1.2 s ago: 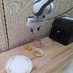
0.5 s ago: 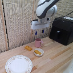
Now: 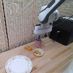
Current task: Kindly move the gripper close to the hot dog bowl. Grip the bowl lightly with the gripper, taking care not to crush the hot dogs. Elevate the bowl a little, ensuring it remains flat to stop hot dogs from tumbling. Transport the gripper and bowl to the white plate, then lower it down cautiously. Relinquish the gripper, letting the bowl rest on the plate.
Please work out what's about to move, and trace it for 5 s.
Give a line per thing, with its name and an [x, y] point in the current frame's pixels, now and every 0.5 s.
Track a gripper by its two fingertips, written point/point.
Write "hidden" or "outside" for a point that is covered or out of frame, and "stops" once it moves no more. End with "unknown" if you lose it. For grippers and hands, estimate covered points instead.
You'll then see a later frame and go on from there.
small white bowl: [39, 52] [39, 52] [39, 52] [39, 52] [39, 53] [40, 52] [40, 51] [40, 46] [35, 46] [29, 48] [23, 50]
golden hot dog: [38, 52] [38, 52] [38, 52] [38, 52] [38, 52] [40, 52] [39, 51] [39, 45] [35, 46] [29, 48] [23, 50]
gripper: [46, 36]/[40, 38] [48, 42]/[42, 43] [48, 46]/[42, 48] [48, 50]/[42, 52] [49, 52]/[43, 53] [46, 51]/[44, 52] [45, 51]/[44, 51] [45, 44]/[44, 44] [41, 40]/[41, 40] [35, 41]/[34, 41] [28, 47]/[28, 47]

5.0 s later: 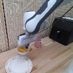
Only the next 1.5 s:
small white bowl: [23, 50] [20, 58] [20, 62] [20, 63]
golden hot dog: [23, 50] [20, 57] [19, 62] [20, 63]
gripper: [28, 47]/[28, 47] [24, 54]/[24, 55] [24, 59]/[24, 59] [25, 60]/[24, 60]

